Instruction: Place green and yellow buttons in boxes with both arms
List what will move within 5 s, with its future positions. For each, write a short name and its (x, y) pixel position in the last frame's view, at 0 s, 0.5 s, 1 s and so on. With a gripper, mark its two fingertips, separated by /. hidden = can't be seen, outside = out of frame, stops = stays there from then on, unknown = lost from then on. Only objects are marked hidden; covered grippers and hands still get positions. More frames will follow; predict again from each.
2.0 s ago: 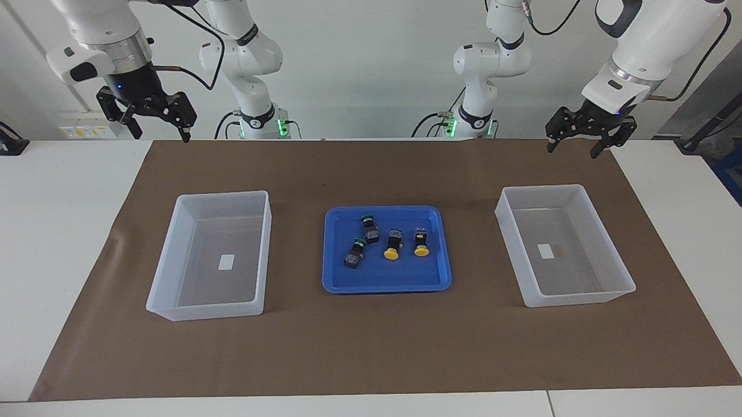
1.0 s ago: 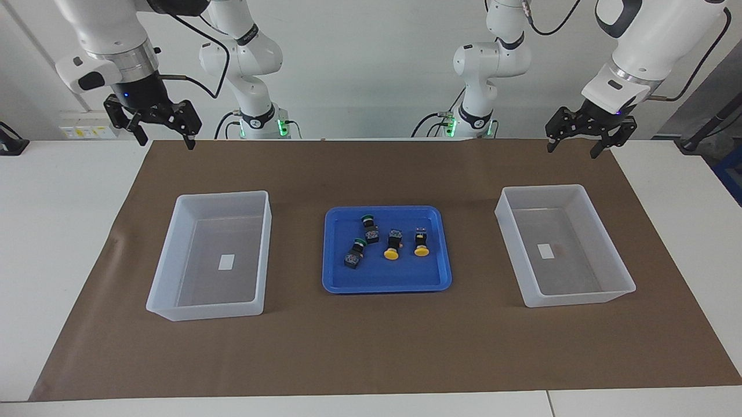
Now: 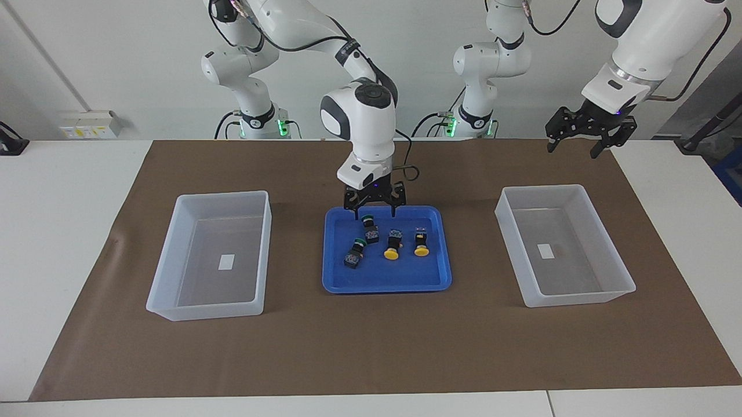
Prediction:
green push button: (370, 228) (370, 228) (369, 230) (366, 229) (311, 219) (214, 246) (222, 259) stops
robot's left gripper: (553, 149)/(593, 154) (553, 149)/(593, 154) (553, 149)/(593, 154) (553, 149)/(593, 154) (553, 149)/(593, 154) (547, 149)/(587, 155) (514, 174)/(556, 181) (448, 223)/(483, 228) (414, 235)/(446, 239) (408, 238)/(436, 241) (412, 238)/(422, 238)
robot's right gripper: (361, 222)/(391, 218) (356, 227)/(380, 224) (361, 228)/(371, 226) (345, 215)/(357, 215) (248, 227)/(261, 227) (203, 245)/(216, 243) (205, 250)/(223, 247) (201, 241)/(240, 237) (279, 239)/(315, 236) (321, 251)/(354, 248) (333, 250)/(365, 249)

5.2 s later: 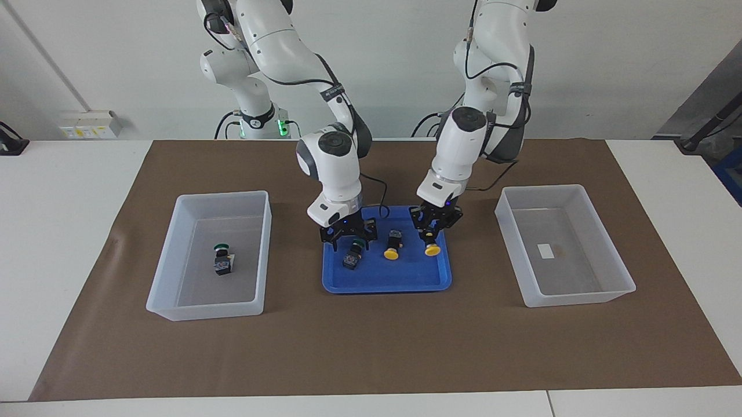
green push button: (352, 255) (352, 255) (333, 248) (264, 232) (205, 252) (197, 262) (191, 268) stops
yellow push button: (430, 241) (523, 252) (579, 256) (567, 268) (557, 280) stops
yellow push button: (393, 244) (393, 244) (393, 244) (393, 244) (393, 244) (393, 244) (393, 244) (393, 244) (394, 246) (400, 252) (468, 263)
robot's left gripper: (421, 238)/(432, 238) (512, 248)/(523, 247) (576, 248)/(588, 248) (557, 265)/(569, 265) (550, 275)/(570, 275) (556, 254)/(592, 255) (485, 243)/(521, 245) (402, 234)/(434, 238) (381, 239)/(405, 242) (392, 249)/(406, 250) (456, 257)/(470, 256)
robot's right gripper: (336, 249)/(366, 248) (343, 253)/(364, 253) (337, 246)/(349, 247) (248, 223)/(262, 223) (197, 250)/(210, 247) (189, 253)/(216, 248) (204, 219)/(243, 218) (163, 164)/(205, 169) (131, 152)/(172, 158) (133, 142)/(174, 149) (140, 141)/(182, 147)

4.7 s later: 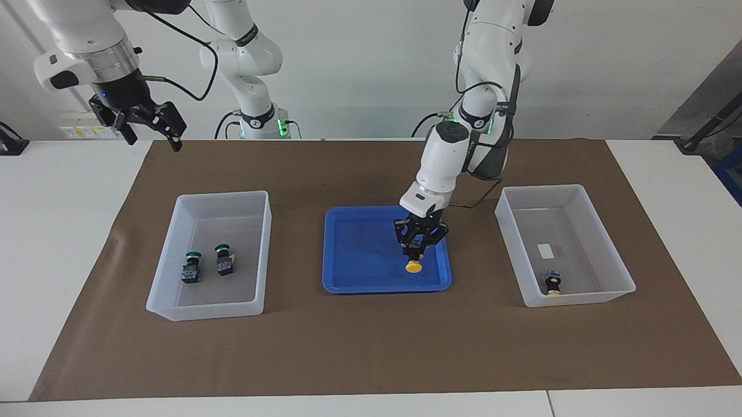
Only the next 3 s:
yellow push button: (415, 257) (492, 265) (568, 268) (586, 271) (573, 280) stops
robot's left gripper: (407, 254)/(421, 254) (478, 260)/(492, 258) (556, 264)/(571, 263) (580, 265)/(595, 264) (564, 277)/(587, 276) (569, 262)/(605, 261) (553, 209)/(590, 210)

